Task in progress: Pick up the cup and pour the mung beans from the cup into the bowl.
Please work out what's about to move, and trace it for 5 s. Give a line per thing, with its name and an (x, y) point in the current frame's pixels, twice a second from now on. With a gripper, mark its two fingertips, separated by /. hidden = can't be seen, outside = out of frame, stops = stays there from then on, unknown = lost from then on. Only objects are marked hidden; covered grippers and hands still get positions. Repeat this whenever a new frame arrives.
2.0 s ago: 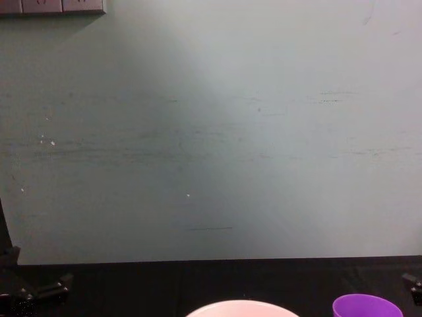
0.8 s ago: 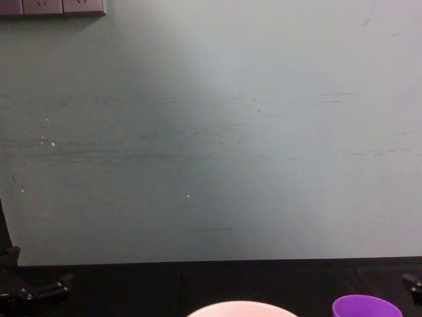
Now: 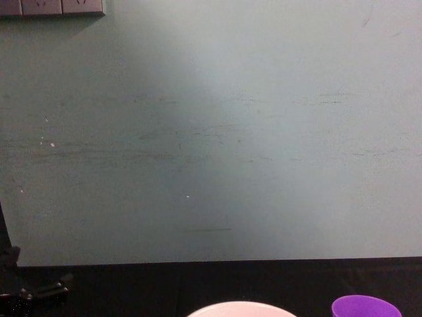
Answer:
purple plastic cup: (367, 316) (367, 316) (366, 315) (366, 315) (365, 315) (363, 314) (364, 315) (364, 315) (363, 315) (369, 281) (379, 231)
right gripper: outside outside outside (338, 316)/(373, 306) (336, 316)/(371, 305) (334, 316)/(369, 304) (336, 316)/(371, 297) (335, 316)/(370, 306) (336, 316)/(369, 310) (341, 279)/(375, 273) (349, 223)/(384, 216)

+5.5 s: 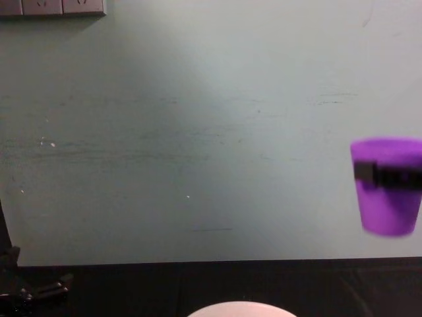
purple plastic cup: (388, 185) (392, 145) (392, 149) stops
right gripper: (356, 170)/(393, 162) (359, 127)/(396, 125) (358, 131)/(395, 129) stops

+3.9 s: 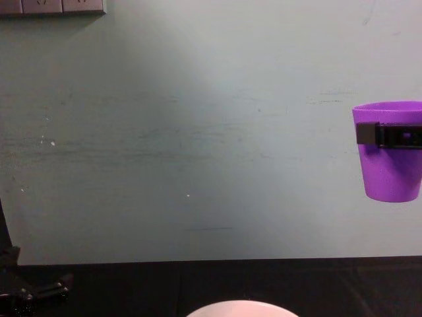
purple plastic cup: (391, 151) (391, 151) (391, 151) (391, 151) (391, 151) (391, 151) (391, 151) (391, 151) (388, 151) (338, 178) (324, 213)
right gripper: (357, 133)/(394, 131) (357, 133)/(394, 131) (357, 133)/(394, 131) (357, 133)/(394, 131) (357, 133)/(394, 131) (357, 133)/(394, 131) (357, 133)/(394, 131) (357, 133)/(394, 131) (355, 133)/(392, 131) (305, 170)/(344, 152) (295, 227)/(327, 185)

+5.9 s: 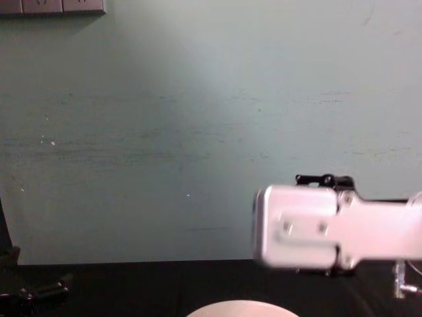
purple plastic cup: hidden hidden (290, 260) (291, 258) (291, 246) (291, 233) (309, 233) (332, 236) (350, 242) (352, 264) (354, 286)
mung beans: hidden hidden (284, 281) (278, 288) hidden hidden hidden hidden hidden hidden hidden
right gripper: (288, 247)/(297, 179) (275, 239)/(290, 240) (265, 234)/(284, 289) (263, 234)/(285, 287) (260, 227)/(287, 276) (257, 220)/(290, 264) (276, 228)/(311, 246) (301, 241)/(338, 225) (322, 254)/(360, 214) (324, 274)/(363, 242) (327, 293)/(367, 269)

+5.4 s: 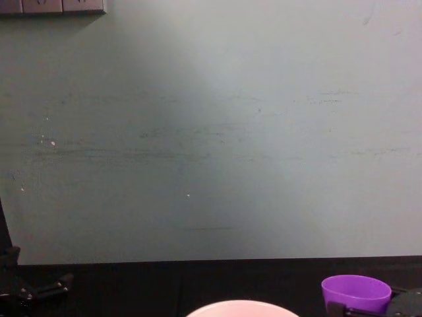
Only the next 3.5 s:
right gripper: (329, 309)/(369, 291) (327, 312)/(370, 288) (338, 275)/(381, 254) (351, 227)/(394, 211) (414, 210)/(421, 196) (413, 228)/(421, 213) stops

